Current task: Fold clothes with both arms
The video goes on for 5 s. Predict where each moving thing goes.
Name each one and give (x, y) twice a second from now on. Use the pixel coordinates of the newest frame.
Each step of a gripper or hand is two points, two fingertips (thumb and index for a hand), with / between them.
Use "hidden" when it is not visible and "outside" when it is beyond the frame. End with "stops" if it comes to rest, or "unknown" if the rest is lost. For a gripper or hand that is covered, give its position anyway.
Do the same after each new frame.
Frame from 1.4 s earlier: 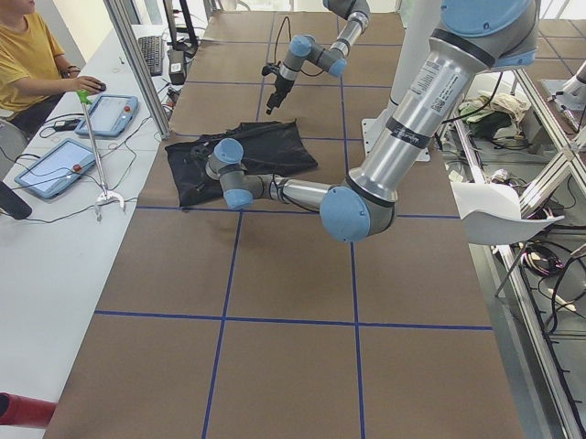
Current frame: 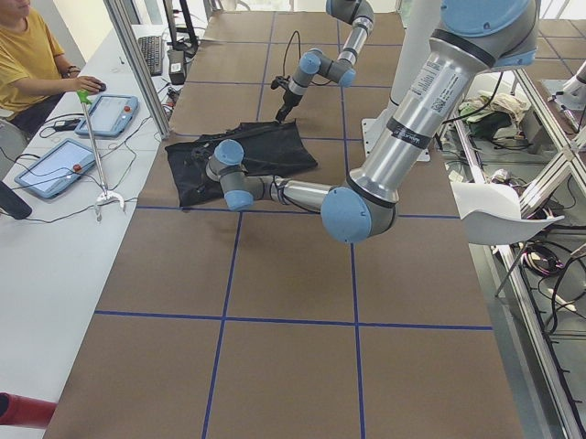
black garment: (238, 159) (238, 159) (238, 159) (242, 158) (251, 156) (259, 154) stops
human hand on the left: (96, 80)/(103, 88) (96, 80)/(103, 88) (96, 80)/(103, 88) (96, 80)/(103, 88) (96, 80)/(103, 88) (96, 80)/(103, 88) (95, 80)/(103, 87) (95, 79)/(102, 86) (83, 71)/(90, 77) (48, 46)/(56, 49) (25, 30)/(34, 30)
robot's right gripper: (276, 124)/(281, 119) (277, 125)/(281, 121) (278, 123)/(278, 123) (286, 119)/(286, 119) (308, 119)/(308, 119) (302, 114)/(304, 111) (289, 114)/(293, 103) (274, 130)/(278, 116) (274, 134)/(277, 117) stops

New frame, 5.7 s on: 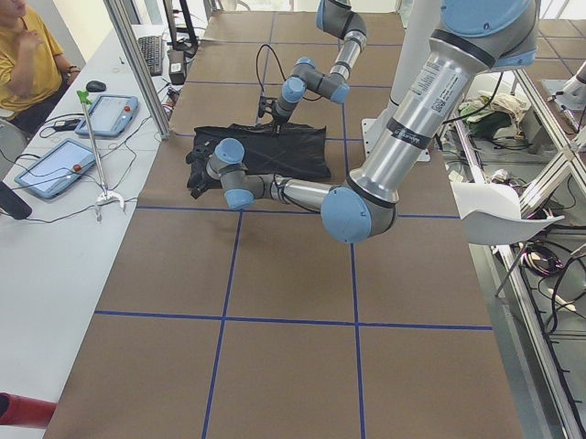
robot's right gripper: (273, 134)/(274, 123) (274, 126)/(274, 116) (280, 112)/(279, 102) (284, 116)/(283, 105) (303, 124)/(302, 115) (314, 130)/(312, 121) (318, 131)/(316, 123) (317, 129)/(315, 124) (311, 123)/(311, 122) (318, 112)/(318, 111) (314, 113)/(312, 103)

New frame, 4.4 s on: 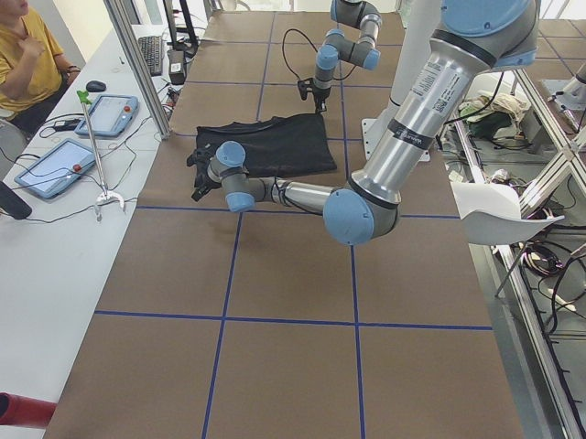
robot's right gripper: (317, 113)/(317, 112) (318, 114)/(316, 106) (293, 118)/(291, 103) (262, 127)/(262, 112) (255, 129)/(256, 112) (255, 130)/(256, 114) (258, 132)/(258, 115) (259, 132)/(259, 116) (257, 128)/(257, 111) (254, 115)/(253, 99) (254, 105)/(253, 90)

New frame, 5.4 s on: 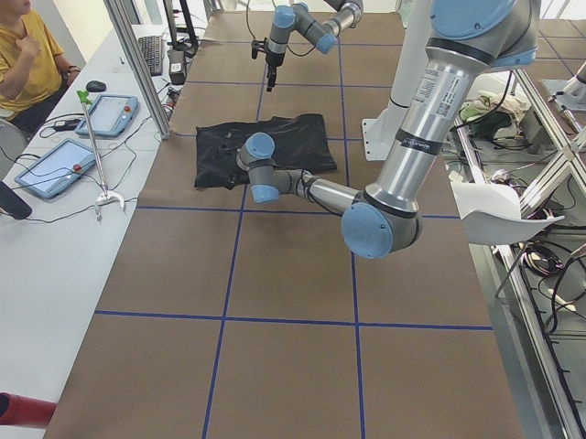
robot's left gripper: (226, 184)/(237, 165) (282, 178)/(287, 157) (325, 180)/(326, 158) (331, 171)/(329, 152) (330, 169)/(328, 152) (329, 166)/(328, 155) (328, 161)/(328, 160) stops
robot's right gripper: (268, 91)/(267, 78) (282, 86)/(282, 76) (284, 86)/(284, 77) (284, 86)/(284, 77) (284, 86)/(284, 77) (284, 86)/(284, 77) (286, 89)/(287, 80) (295, 102)/(298, 94) (293, 117)/(298, 110) (295, 122)/(299, 116) (295, 123)/(299, 118)

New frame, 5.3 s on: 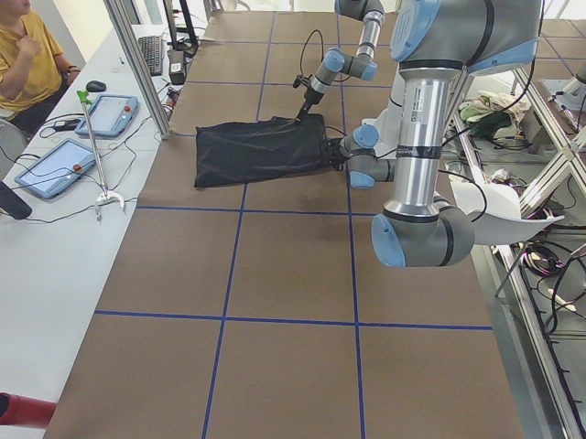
black garment: (263, 150) (263, 150) (263, 149) (267, 147) (274, 142) (281, 137) (283, 134) (275, 134) (267, 135) stops
human hand on the left: (21, 38)/(28, 36) (21, 38)/(29, 35) (22, 38)/(29, 35) (21, 39)/(28, 35) (19, 39)/(26, 35) (17, 40)/(24, 35) (27, 44)/(34, 39) (62, 57)/(69, 52) (98, 69)/(104, 65) (110, 70)/(116, 66) (114, 68)/(120, 63)
robot's left gripper: (328, 160)/(328, 159) (328, 160)/(328, 159) (328, 159)/(328, 159) (331, 155)/(331, 154) (339, 140)/(339, 139) (336, 128)/(336, 127) (311, 115)/(311, 115) (278, 118)/(278, 118) (253, 131)/(253, 131) (246, 140)/(246, 140) (242, 146)/(242, 146)
robot's right gripper: (296, 123)/(299, 118) (296, 123)/(298, 120) (297, 121)/(297, 121) (305, 117)/(305, 117) (331, 110)/(331, 110) (326, 98)/(326, 98) (306, 92)/(306, 92) (290, 93)/(290, 93) (278, 95)/(278, 94) (266, 100)/(266, 100) (263, 105)/(263, 105)

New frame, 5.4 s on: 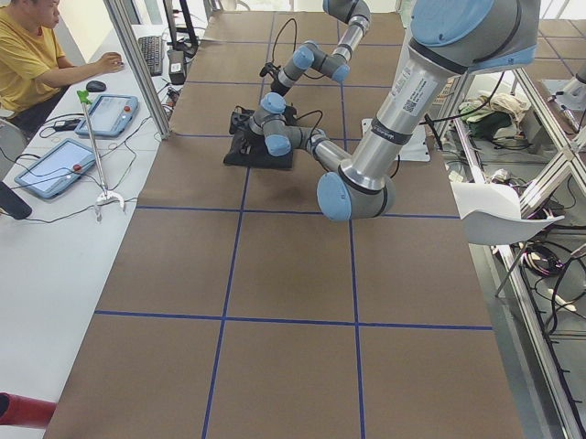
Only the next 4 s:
human hand on the left: (118, 66)/(123, 61) (117, 66)/(123, 62) (120, 70)/(126, 66) (124, 75)/(131, 73) (128, 80)/(136, 80) (104, 77)/(111, 81) (88, 75)/(93, 82) stops
robot's left gripper: (241, 152)/(241, 151) (236, 154)/(239, 142) (228, 160)/(238, 143) (228, 162)/(240, 146) stops
robot's right gripper: (261, 109)/(262, 108) (251, 103)/(256, 96) (256, 96)/(262, 88) (271, 113)/(274, 103) (271, 126)/(270, 111) (265, 123)/(263, 111) (238, 110)/(238, 108) (218, 106)/(218, 103) (228, 115)/(228, 100)

